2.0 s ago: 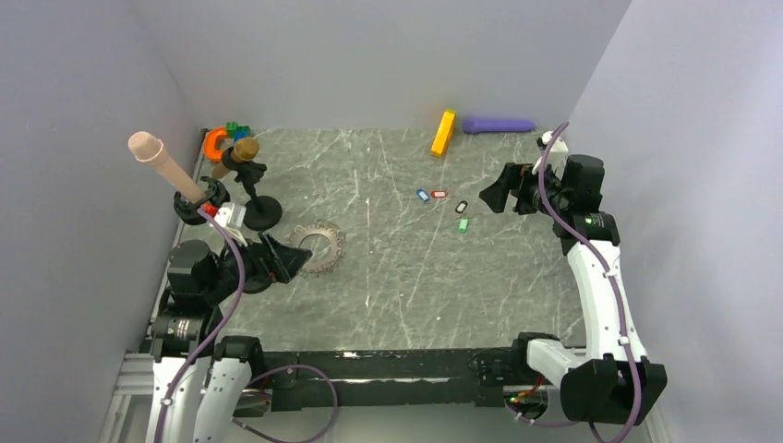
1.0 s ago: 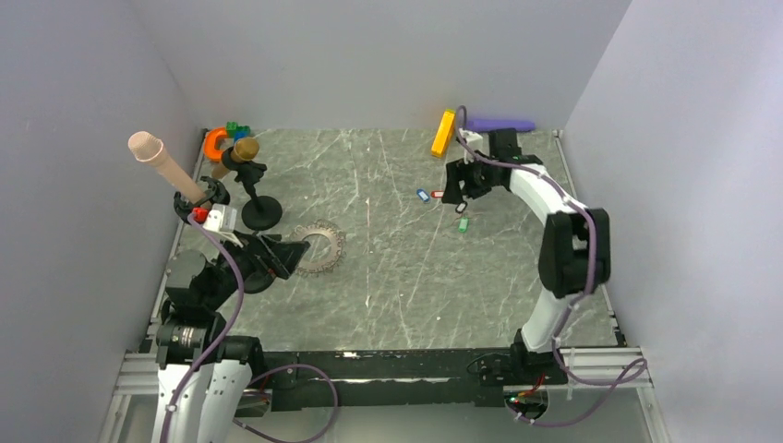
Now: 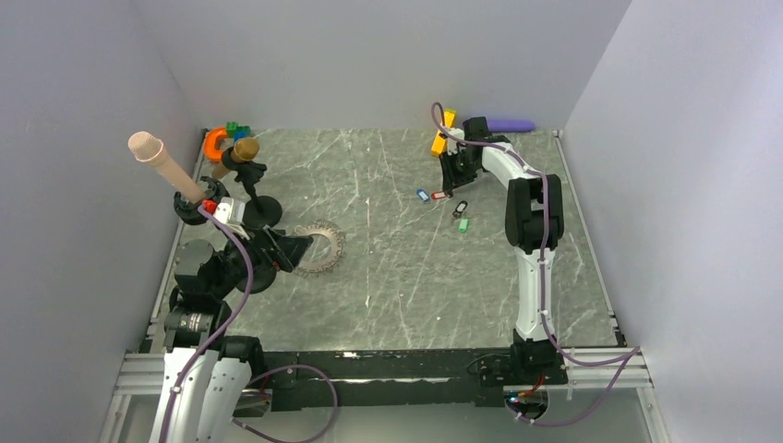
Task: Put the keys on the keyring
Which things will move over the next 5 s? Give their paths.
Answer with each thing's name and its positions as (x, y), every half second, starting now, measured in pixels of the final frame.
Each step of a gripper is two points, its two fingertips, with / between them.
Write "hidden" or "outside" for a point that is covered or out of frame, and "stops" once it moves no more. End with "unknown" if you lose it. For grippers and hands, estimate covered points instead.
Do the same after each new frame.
key with red tag: (439, 195) (439, 197) (437, 205) (415, 240) (407, 256) (405, 255) (411, 260) (403, 258) stops
robot's left gripper: (284, 232)/(310, 238) (285, 233)/(311, 239) (336, 252)/(354, 272) (387, 229)/(400, 254) (393, 236)/(400, 251) (400, 246)/(404, 255) (404, 250)/(405, 251) (401, 252)/(401, 252) stops
robot's right gripper: (444, 191)/(450, 189) (445, 191)/(445, 191) (438, 194)/(438, 194) (415, 233)/(415, 233) (405, 246)/(405, 246) (404, 248)/(404, 248) (403, 249)/(403, 249) (408, 257)/(398, 240) (408, 253)/(400, 239) (402, 251)/(398, 244) (400, 247)/(400, 247)

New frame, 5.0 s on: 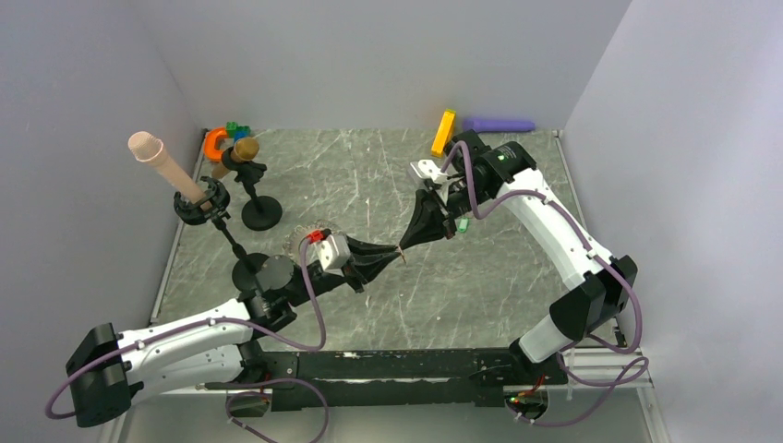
key with red tag: (403, 256) (396, 255) (396, 258) (396, 261) (396, 261) (391, 260) (391, 258) (390, 258) (424, 246) (449, 241) (446, 241)
robot's left gripper: (397, 247)/(399, 252) (378, 242)/(387, 259) (391, 246)/(395, 254) (397, 251)/(398, 255) (396, 251)/(396, 251) (390, 251)/(390, 251) (391, 248)/(391, 248) (389, 247)/(390, 248) (342, 239)/(362, 261) (332, 258)/(354, 276) (326, 261)/(348, 278)
robot's right gripper: (400, 247)/(400, 247) (401, 249)/(401, 249) (399, 252)/(399, 252) (398, 252)/(398, 252) (398, 252)/(398, 252) (397, 254)/(395, 250) (395, 254)/(393, 250) (393, 250)/(393, 250) (427, 232)/(427, 232) (458, 240)/(458, 240) (451, 240)/(451, 240)

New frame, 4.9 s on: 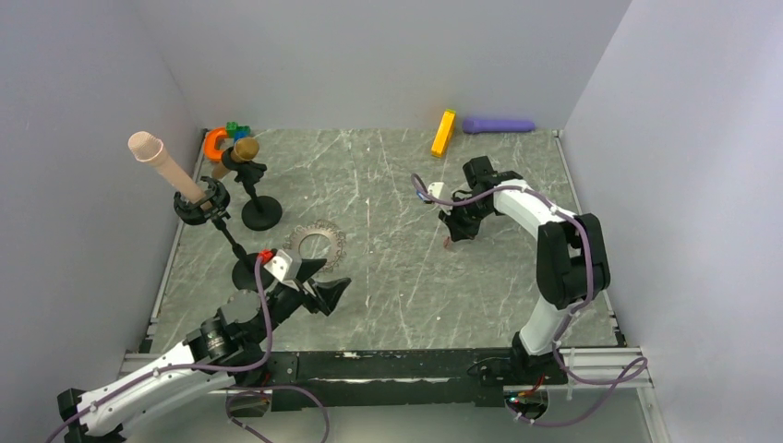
key with red tag: (448, 242) (436, 234) (432, 235) (435, 234) (452, 258) (434, 263) (423, 261) (438, 260) (455, 259) (453, 256) (444, 251)
robot's right gripper: (453, 240)/(453, 240) (444, 242)/(444, 242) (436, 241)/(436, 241) (439, 233)/(439, 233) (456, 255)/(456, 255) (440, 256)/(440, 256) (426, 254)/(426, 254) (435, 243)/(435, 243) (462, 250)/(462, 250) (464, 257)/(464, 257) (452, 249)/(452, 249)

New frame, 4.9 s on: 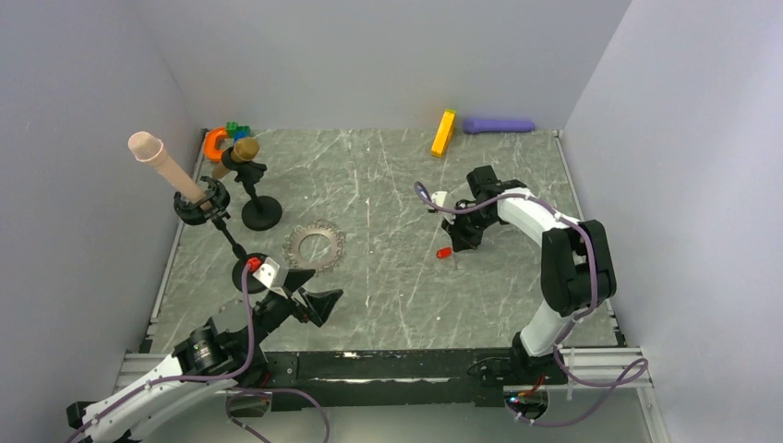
key with red tag: (444, 252) (443, 245) (466, 245) (462, 255) (443, 254) (432, 253) stops
robot's left gripper: (315, 271)/(341, 289) (301, 267)/(331, 280) (279, 254)/(313, 260) (287, 261)/(320, 267) (286, 264)/(317, 270) (288, 267)/(319, 272) stops
robot's right gripper: (455, 250)/(455, 250) (447, 241)/(447, 241) (475, 241)/(475, 241) (464, 254)/(464, 254) (440, 254)/(440, 254) (431, 253)/(431, 253) stops

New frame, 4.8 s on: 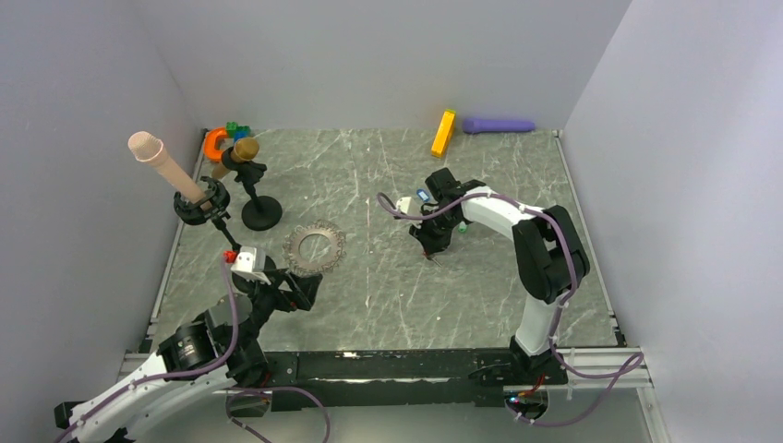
robot's left gripper: (289, 269)/(319, 274) (299, 269)/(332, 277) (311, 250)/(344, 256) (321, 256)/(339, 257) (327, 254)/(340, 254) (323, 254)/(338, 253) (328, 255)/(336, 254) (331, 260)/(338, 258) stops
robot's right gripper: (427, 253)/(428, 251) (434, 239)/(434, 237) (432, 224)/(433, 221) (429, 233)/(429, 231) (451, 209)/(453, 208) (421, 214)/(422, 212) (423, 232)/(424, 230) stops

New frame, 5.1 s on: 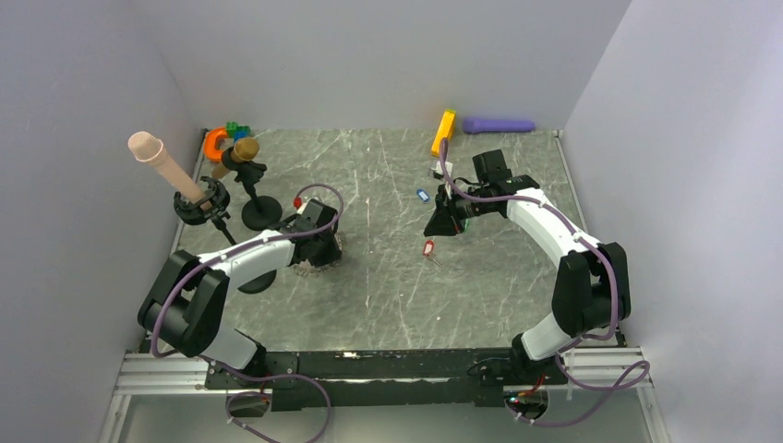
large metal keyring disc: (314, 250) (314, 250) (314, 250) (314, 250) (335, 255) (348, 258) (368, 273) (371, 277) (365, 275) (367, 275) (372, 275)
robot's left gripper: (332, 260)/(339, 257) (334, 257)/(338, 255) (334, 259)/(338, 257) (336, 256)/(336, 256) (340, 248)/(340, 248) (345, 245)/(345, 245) (356, 253)/(356, 253) (361, 259)/(361, 259) stops
robot's right gripper: (425, 233)/(425, 231) (425, 233)/(426, 231) (426, 233)/(427, 231) (427, 235)/(427, 232) (425, 251)/(421, 233) (391, 253)/(380, 233) (363, 248)/(358, 235) (362, 259)/(359, 252) (363, 261)/(361, 257) stops

